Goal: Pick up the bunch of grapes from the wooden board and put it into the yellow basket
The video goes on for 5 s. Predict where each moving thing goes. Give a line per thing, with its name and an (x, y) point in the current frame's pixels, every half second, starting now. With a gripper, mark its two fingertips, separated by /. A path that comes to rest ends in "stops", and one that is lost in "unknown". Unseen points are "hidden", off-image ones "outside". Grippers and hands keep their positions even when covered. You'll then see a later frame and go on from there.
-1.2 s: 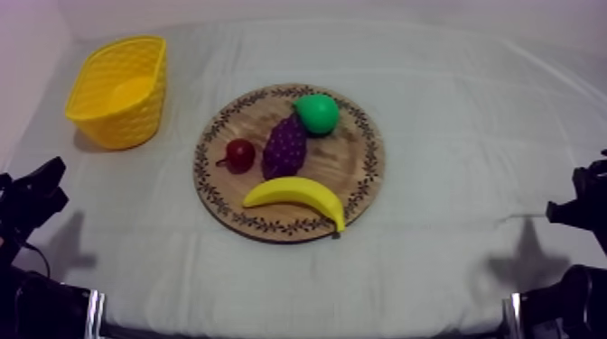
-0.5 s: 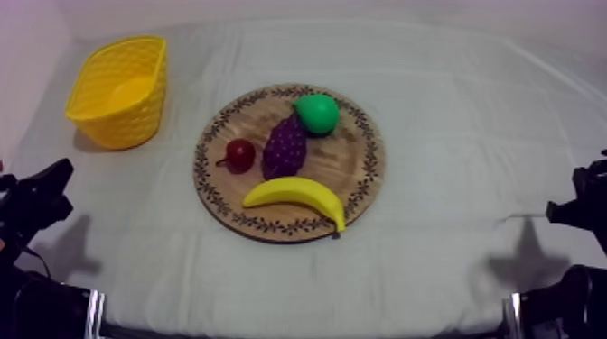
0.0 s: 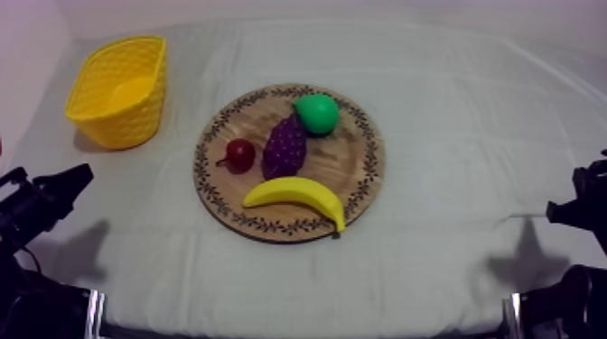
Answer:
purple bunch of grapes: (285, 148) (285, 148) (285, 148) (285, 148) (285, 148) (285, 148) (285, 148) (285, 148) (286, 150) (287, 149) (277, 110)
robot's left gripper: (90, 178)/(90, 178) (85, 123)/(85, 123) (152, 61)/(152, 61) (252, 72)/(253, 72) (251, 73)/(306, 76) (250, 89)/(326, 100) (252, 112)/(317, 126) (258, 124)/(318, 140) (256, 138)/(313, 156) (267, 143)/(307, 157) (252, 114)/(294, 126)

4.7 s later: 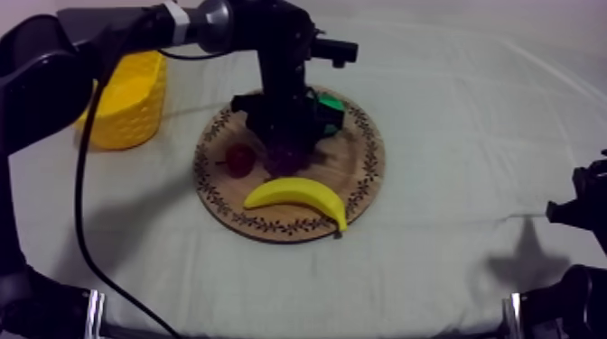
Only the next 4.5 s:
purple bunch of grapes: (286, 146) (271, 86) (221, 48) (137, 28) (102, 33) (109, 65) (116, 92) (114, 99) stops
robot's left gripper: (265, 138)/(305, 152) (248, 84)/(294, 94) (206, 49)/(251, 54) (117, 35)/(156, 32) (79, 39)/(116, 32) (94, 78)/(130, 73) (92, 90)/(141, 83) (75, 71)/(123, 63) (62, 71)/(80, 69) (63, 110)/(63, 110)

